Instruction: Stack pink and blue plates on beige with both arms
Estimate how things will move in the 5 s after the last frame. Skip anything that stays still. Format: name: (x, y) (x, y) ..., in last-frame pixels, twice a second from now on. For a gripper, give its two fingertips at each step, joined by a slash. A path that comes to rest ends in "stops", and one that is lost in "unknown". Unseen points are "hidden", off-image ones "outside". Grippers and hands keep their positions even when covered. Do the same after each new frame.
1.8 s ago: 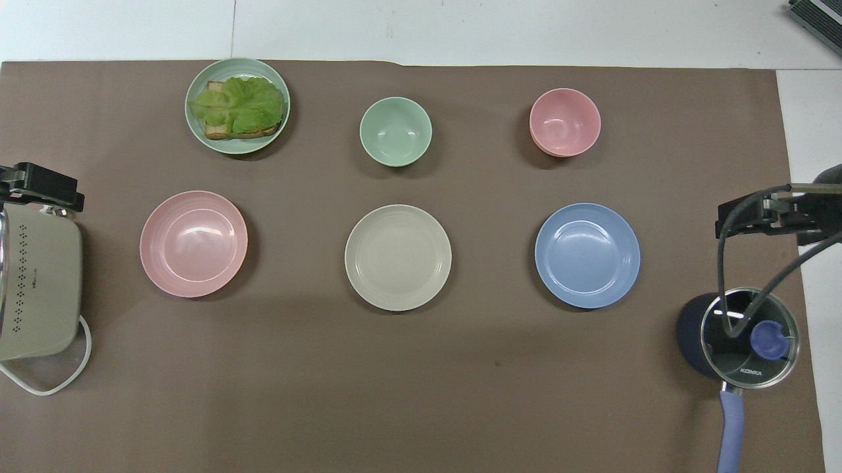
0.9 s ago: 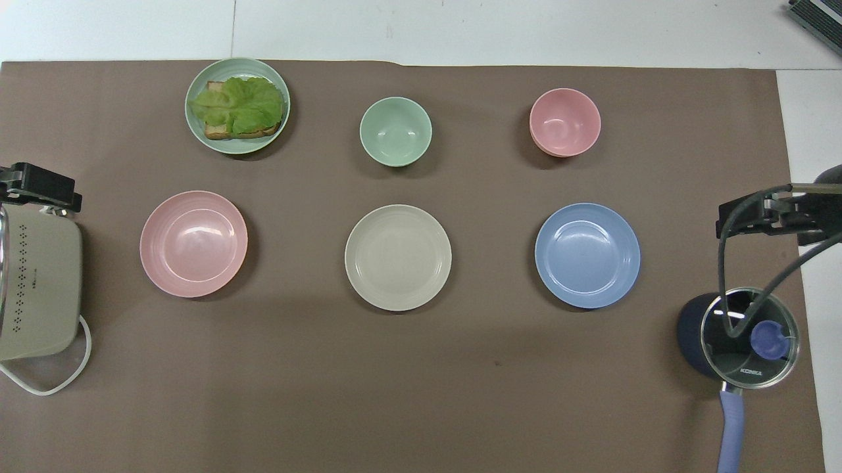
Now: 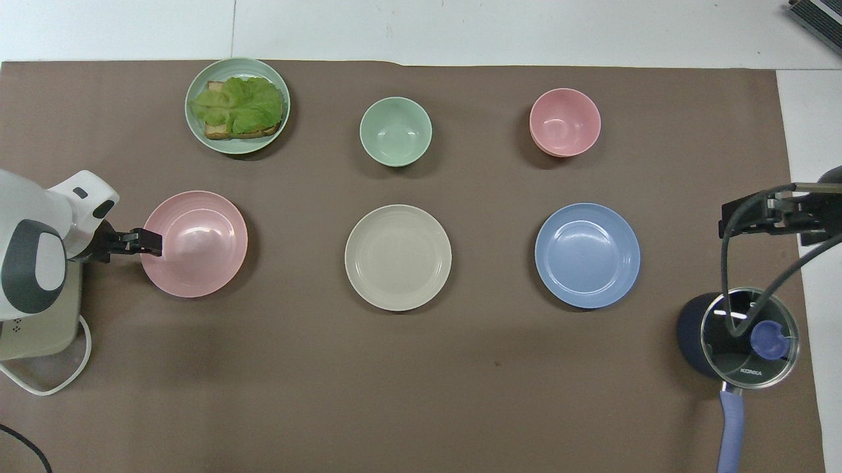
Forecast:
pink plate: (193, 243) (193, 243) (191, 246) (203, 247) (303, 245) (387, 243) (393, 243) (397, 254) stops
robot's left gripper: (153, 248)/(104, 255) (156, 255)/(120, 269) (141, 267)/(138, 268) (171, 254)/(168, 255) (285, 263)/(283, 264) (344, 264)/(342, 265) (349, 261)/(341, 266) (343, 250)/(300, 272) (223, 214)/(163, 227) (104, 202)/(33, 204) (72, 205)/outside
robot's right gripper: (803, 236)/(726, 229) (803, 236)/(726, 229) (803, 236)/(726, 229) (803, 236)/(726, 229) (803, 236)/(726, 229) (803, 236)/(726, 229) (804, 236)/(726, 229) (804, 236)/(726, 229) (808, 236)/(731, 229) (793, 216)/(719, 208) (713, 221)/(655, 216)

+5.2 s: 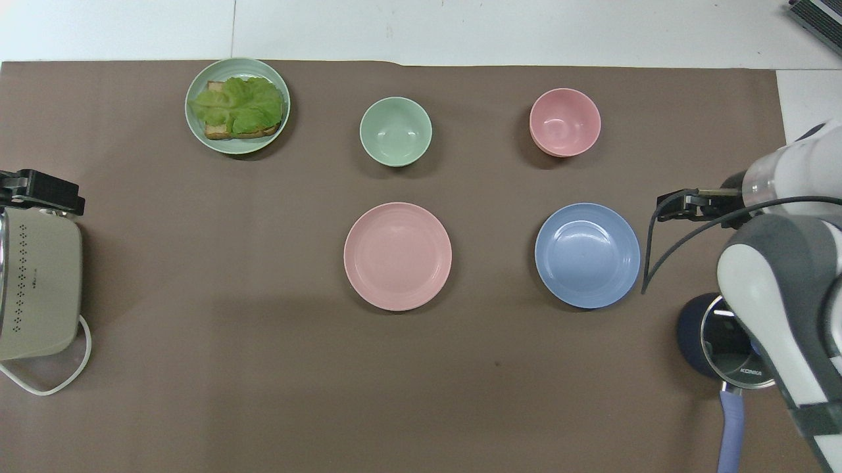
blue plate: (587, 255) (587, 255) (587, 255) (587, 255) (579, 240) (543, 235) (466, 233) (425, 247) (400, 263) (398, 260) (399, 256)
robot's right gripper: (689, 222)/(635, 217) (654, 234)/(608, 232) (666, 244)/(623, 245) (641, 247)/(624, 248) (632, 236)/(630, 236) (595, 233)/(593, 233) (515, 234)/(513, 234) (464, 258)/(462, 258) (453, 263)/(452, 263) (453, 257)/(452, 257) (455, 254)/(450, 254)

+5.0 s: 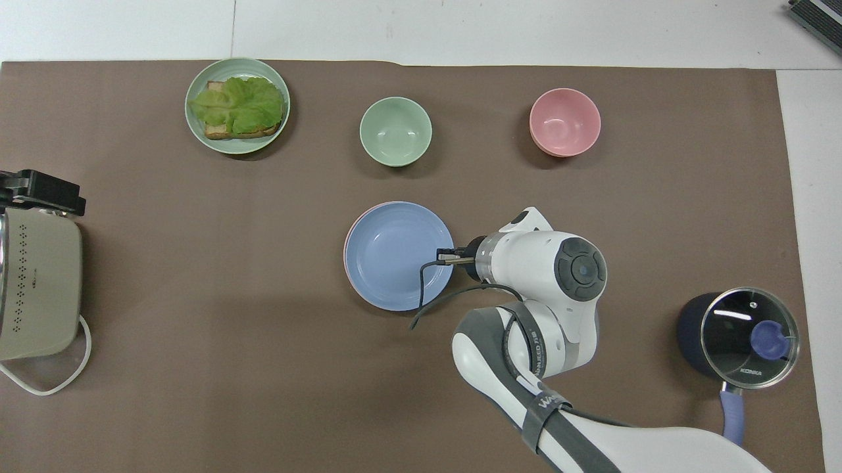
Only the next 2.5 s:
robot's right gripper: (456, 254)/(450, 254) (481, 236)/(443, 233) (627, 216)/(579, 206) (761, 224)/(698, 212) (809, 226)/(734, 219) (801, 214)/(725, 210)

